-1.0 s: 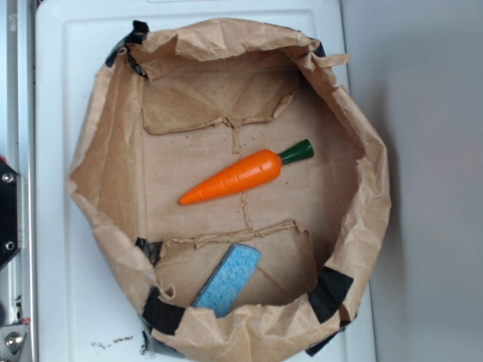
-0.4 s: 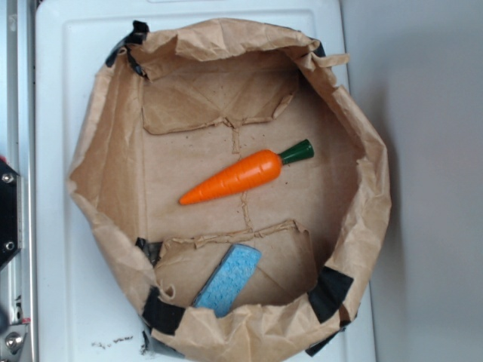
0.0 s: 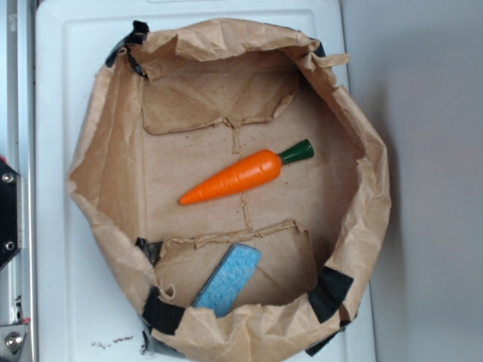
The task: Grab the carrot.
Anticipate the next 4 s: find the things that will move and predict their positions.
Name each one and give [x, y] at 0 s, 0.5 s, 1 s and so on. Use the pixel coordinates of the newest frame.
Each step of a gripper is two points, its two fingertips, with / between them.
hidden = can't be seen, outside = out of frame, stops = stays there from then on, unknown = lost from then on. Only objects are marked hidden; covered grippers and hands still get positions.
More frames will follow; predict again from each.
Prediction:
orange toy carrot: [248, 173] [248, 173] [248, 173] [248, 173] [248, 173] [248, 173] [248, 173] hidden [237, 198]
robot's right gripper: outside [12, 226]/[37, 342] [178, 207]/[190, 301] [202, 215]/[210, 305] [195, 202]/[200, 289] [205, 165]/[210, 238] [251, 181]/[264, 245] [282, 207]/[292, 254] [268, 221]/[279, 275]

